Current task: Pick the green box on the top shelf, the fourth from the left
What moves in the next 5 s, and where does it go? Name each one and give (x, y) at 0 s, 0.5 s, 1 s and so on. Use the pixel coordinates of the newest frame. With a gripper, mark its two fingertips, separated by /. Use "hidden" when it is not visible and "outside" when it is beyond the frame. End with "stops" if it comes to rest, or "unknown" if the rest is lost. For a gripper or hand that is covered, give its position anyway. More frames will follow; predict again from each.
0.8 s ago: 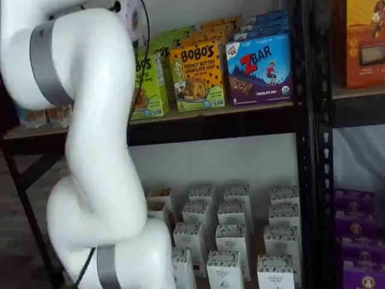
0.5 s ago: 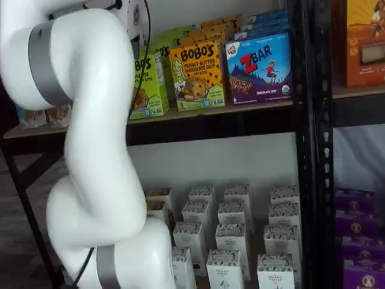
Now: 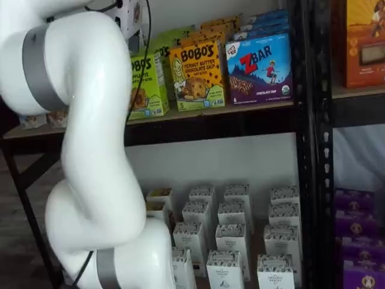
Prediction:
robot gripper: (123, 68)/(136, 53) (128, 63)/(139, 48) (132, 61)/(144, 46) (138, 64)/(149, 46) (141, 66)/(151, 49) (144, 69)/(153, 52) (145, 72)/(154, 55) (145, 75)/(154, 60) (145, 77)/(152, 64) (145, 78)/(150, 68) (145, 78)/(149, 71)

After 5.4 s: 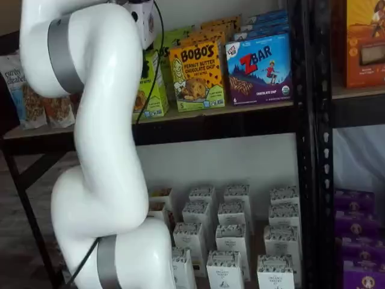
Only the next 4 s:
green Bobo's apple pie box: (140, 85) (140, 85) (139, 84) (138, 83) (136, 83) (133, 83) (131, 83) (128, 85) (125, 92)
robot gripper: (145, 78)/(149, 71) (145, 78)/(149, 70) (143, 75)/(147, 69) (140, 73)/(144, 66) (137, 72)/(142, 65) (134, 71)/(139, 65) (130, 70)/(136, 64) (125, 72)/(132, 66) (121, 78)/(129, 72)

